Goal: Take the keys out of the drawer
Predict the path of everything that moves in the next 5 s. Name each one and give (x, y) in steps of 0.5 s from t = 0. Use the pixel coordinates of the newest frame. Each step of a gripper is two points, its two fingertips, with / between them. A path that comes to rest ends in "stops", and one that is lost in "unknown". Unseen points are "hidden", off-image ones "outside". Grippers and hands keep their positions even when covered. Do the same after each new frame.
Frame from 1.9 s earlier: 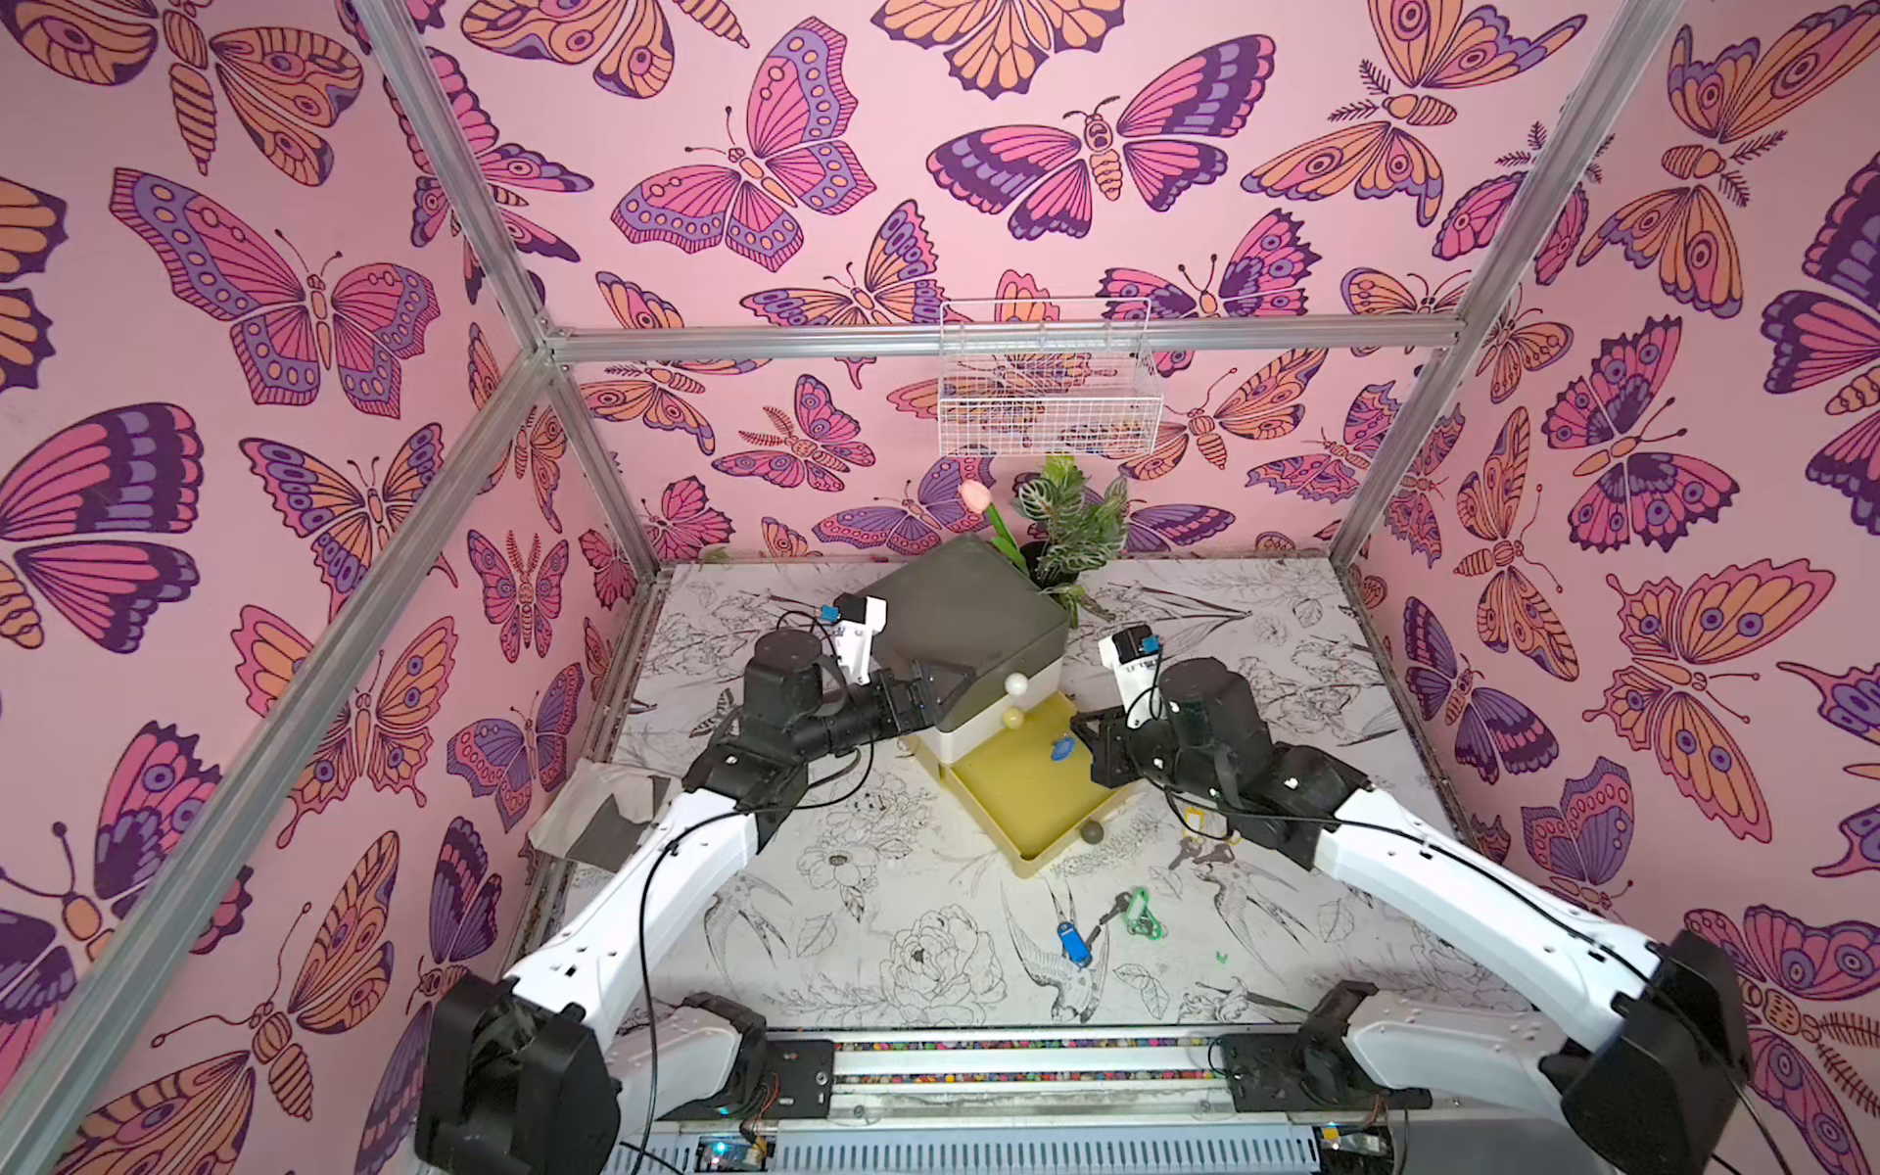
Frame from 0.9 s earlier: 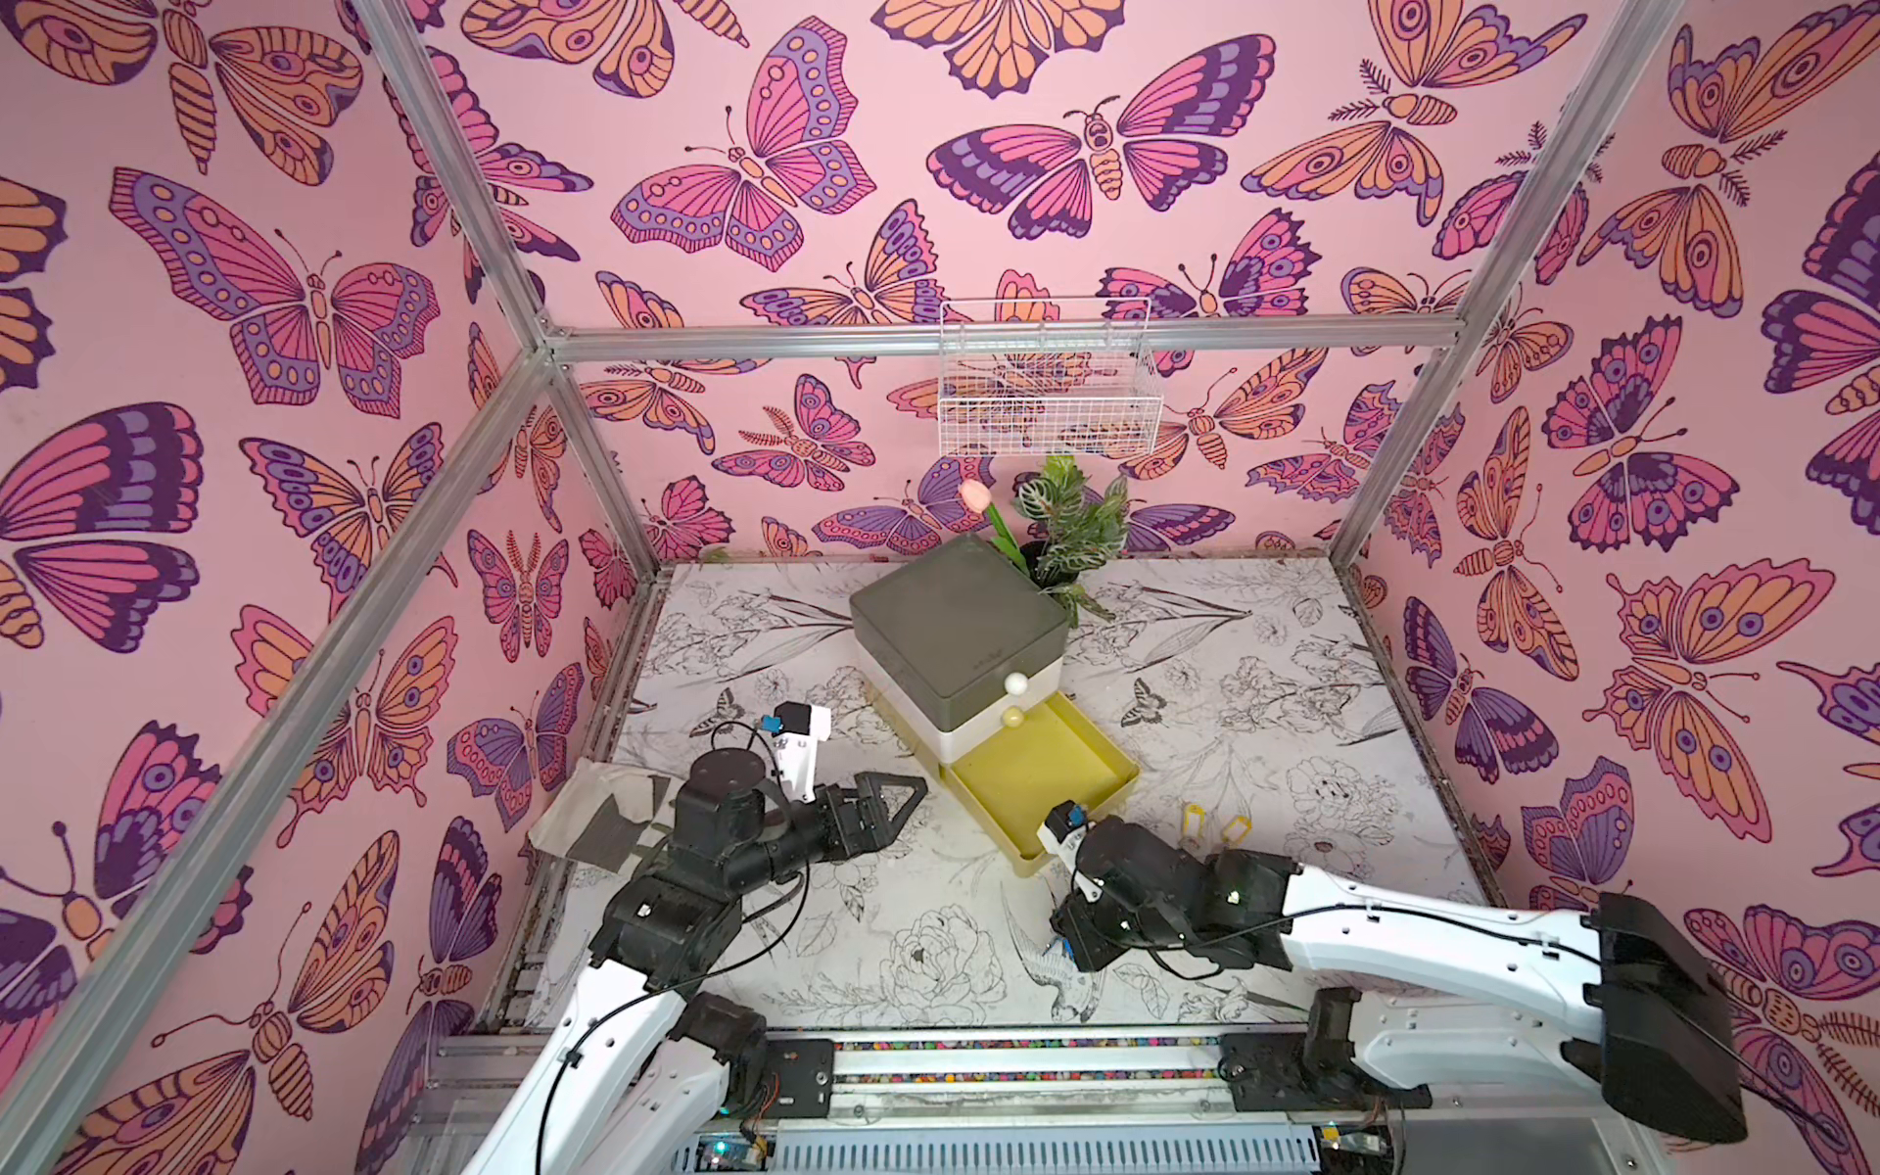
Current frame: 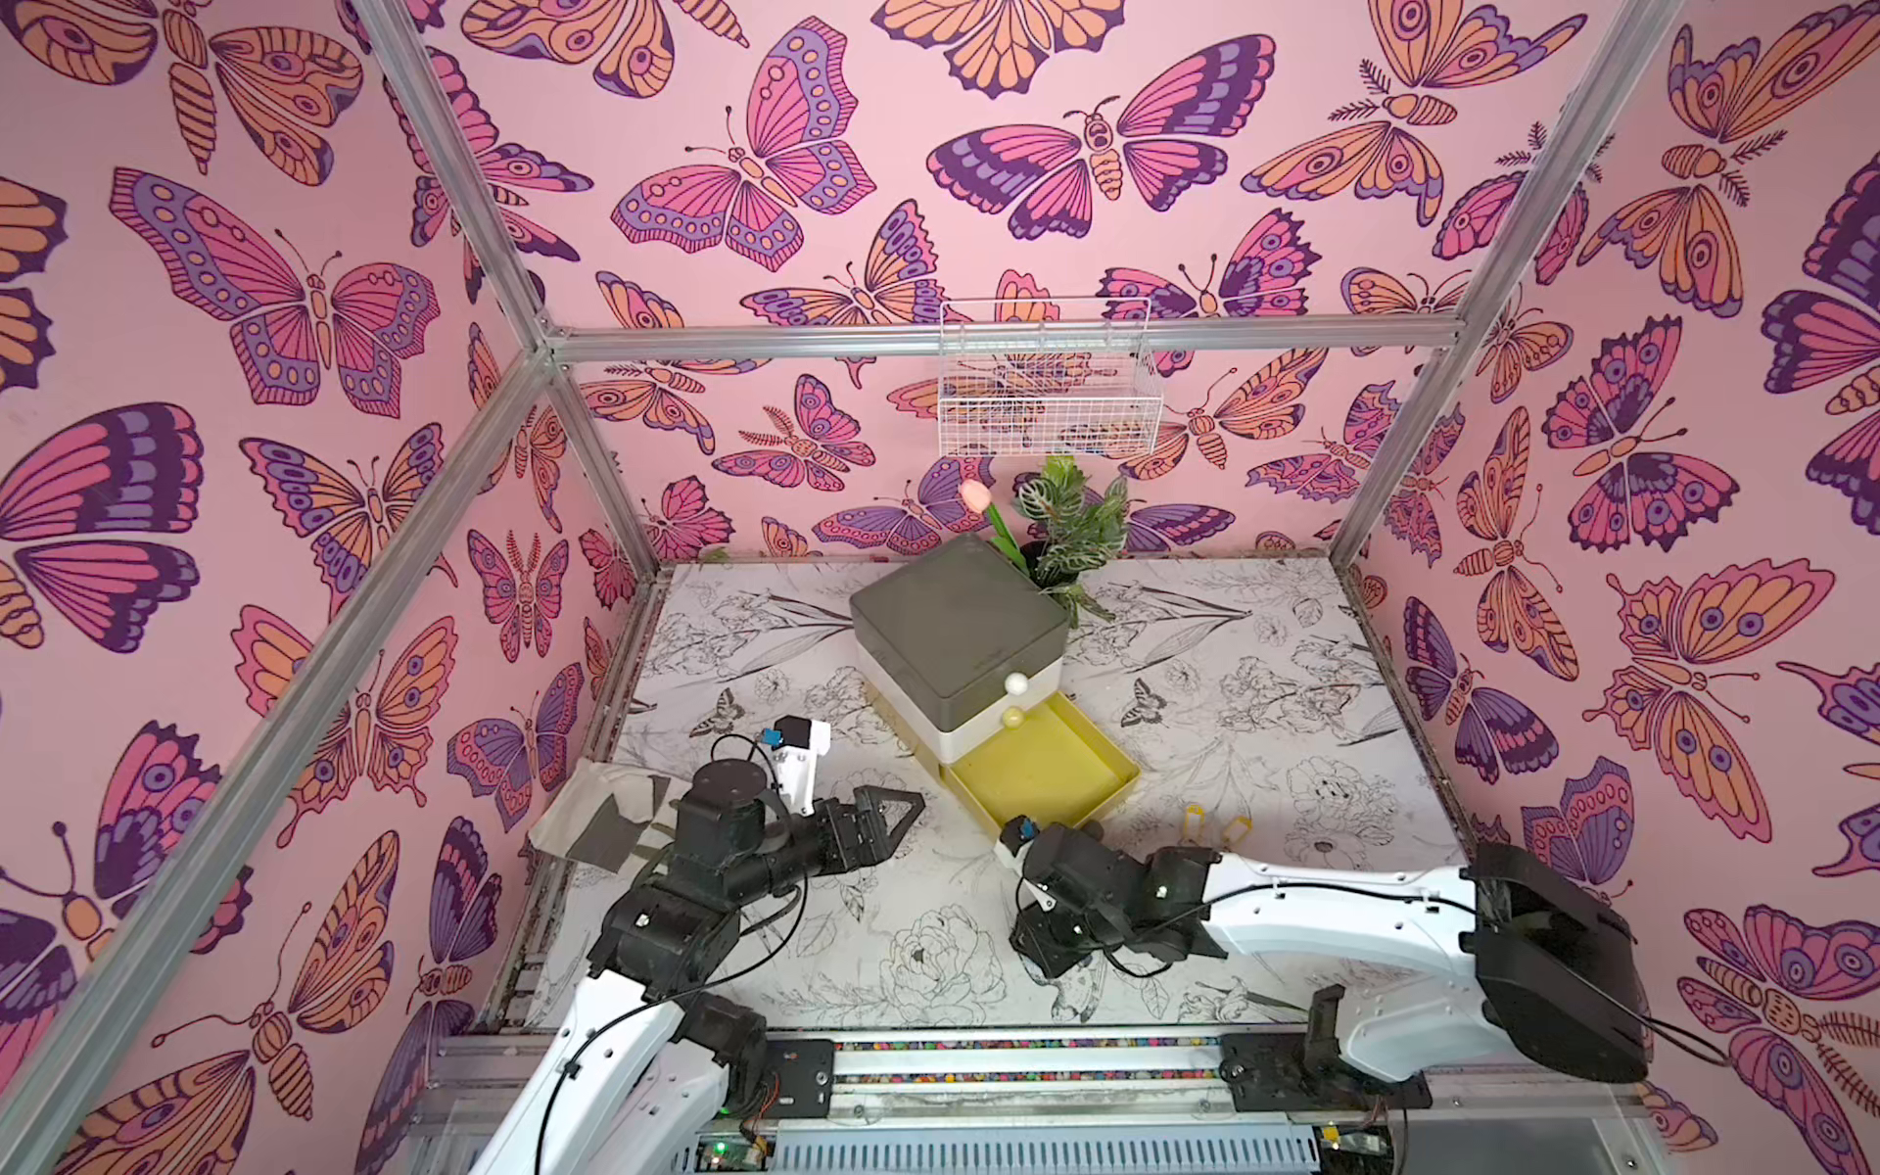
yellow drawer: (1037, 775) (1037, 775) (1037, 775) (1037, 775) (1037, 775) (1037, 775) (1024, 765) (996, 737) (979, 722) (966, 710) (963, 708)
robot's left gripper: (870, 812)/(921, 800) (870, 768)/(925, 756) (866, 761)/(922, 751) (866, 748)/(922, 735) (931, 656)/(985, 646) (946, 646)/(999, 634) (948, 647)/(1000, 636) (948, 651)/(999, 641) (948, 650)/(999, 641) (948, 650)/(999, 640) (888, 635)/(947, 629)
robot's right gripper: (1013, 945)/(1028, 934) (1009, 904)/(1037, 885) (1015, 949)/(1043, 926) (1047, 893)/(1078, 880) (1124, 857)/(1157, 865) (1111, 856)/(1144, 866) (1076, 814)/(1106, 824) (1047, 775)/(1073, 787) (1015, 738)/(1038, 753) (1015, 735)/(1037, 751) (1114, 707)/(1139, 721)

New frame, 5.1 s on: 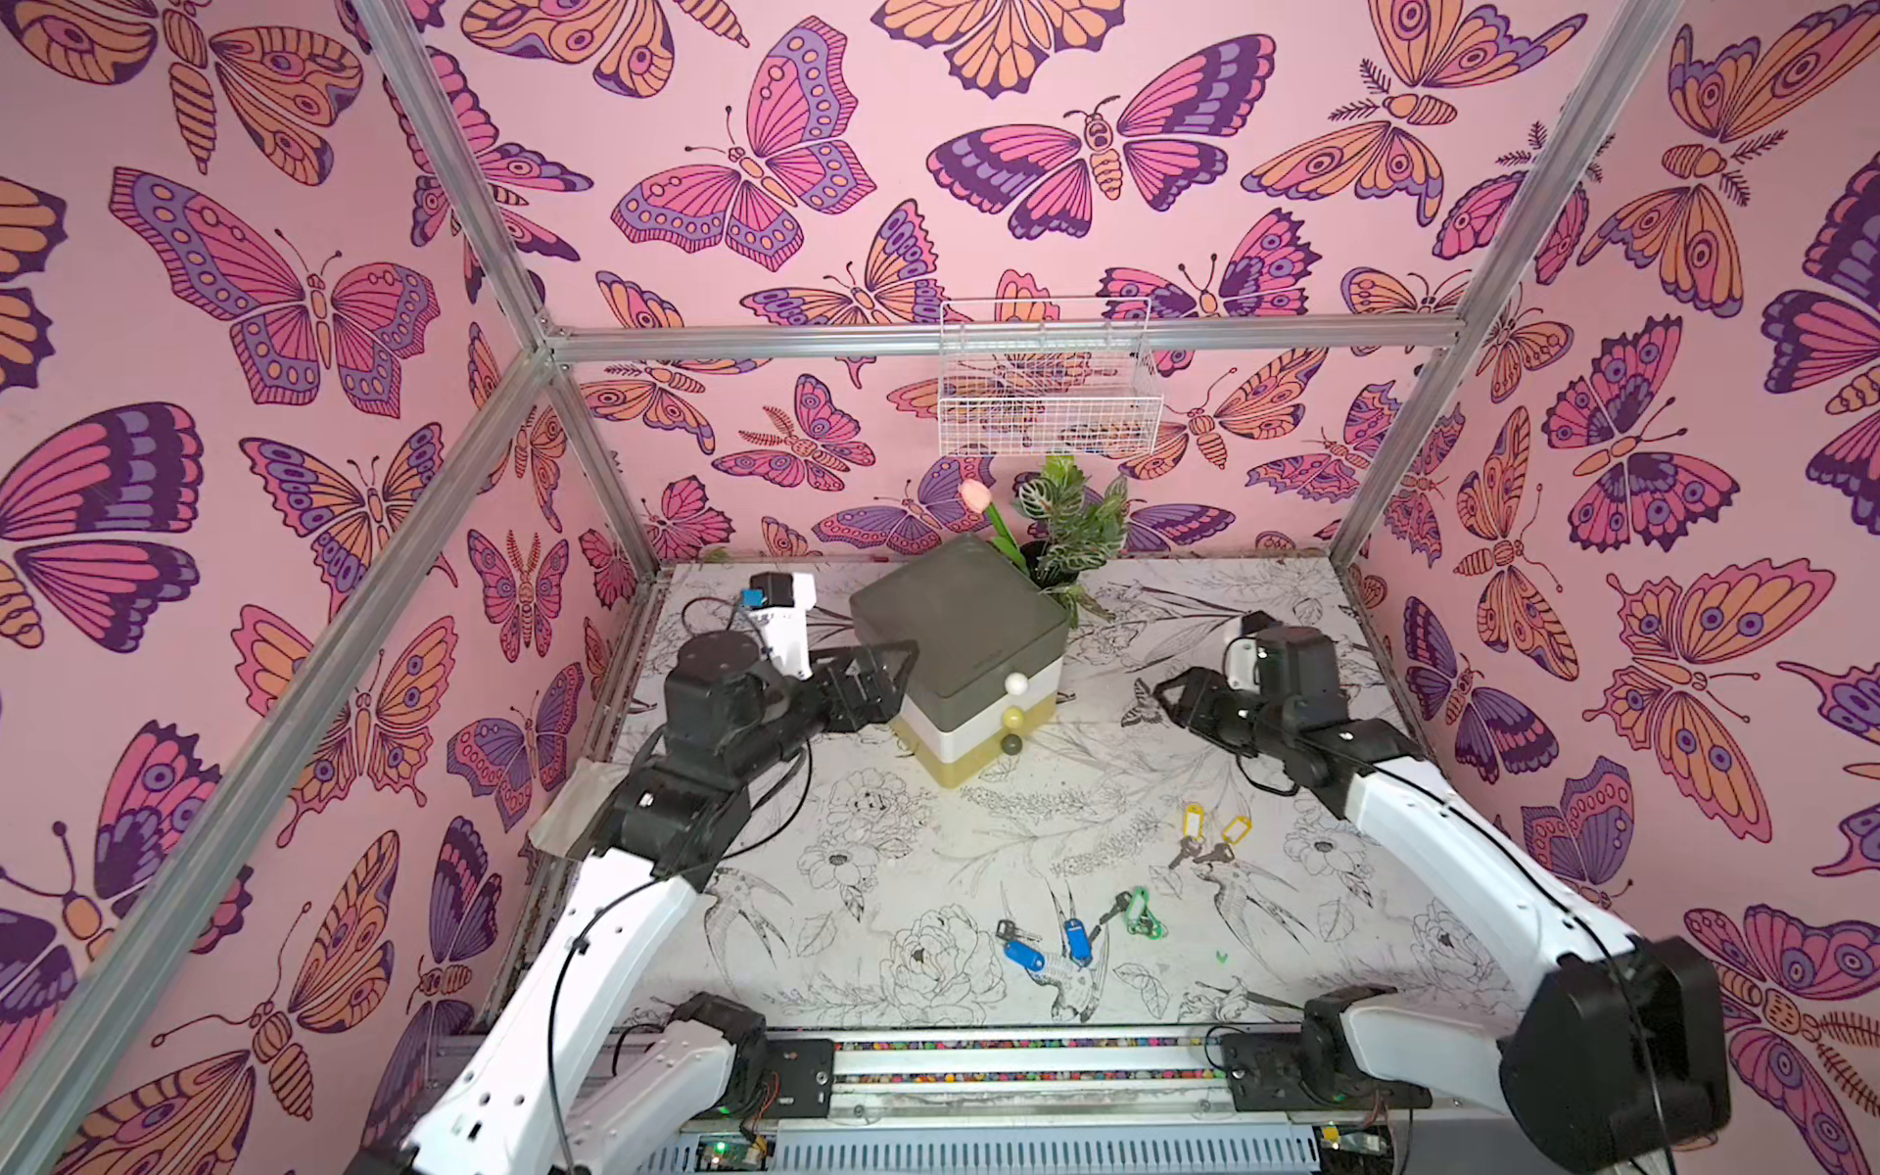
robot's left gripper: (851, 653)/(916, 647) (754, 765)/(830, 741) (725, 784)/(805, 762) (710, 784)/(792, 764) (700, 761)/(779, 741) (707, 745)/(780, 729) (719, 733)/(791, 721) (732, 726)/(803, 719) stops
robot's right gripper: (1154, 691)/(1181, 706) (1243, 668)/(1288, 680) (1266, 696)/(1329, 704) (1255, 706)/(1313, 713) (1254, 713)/(1309, 721) (1252, 705)/(1307, 713) stops

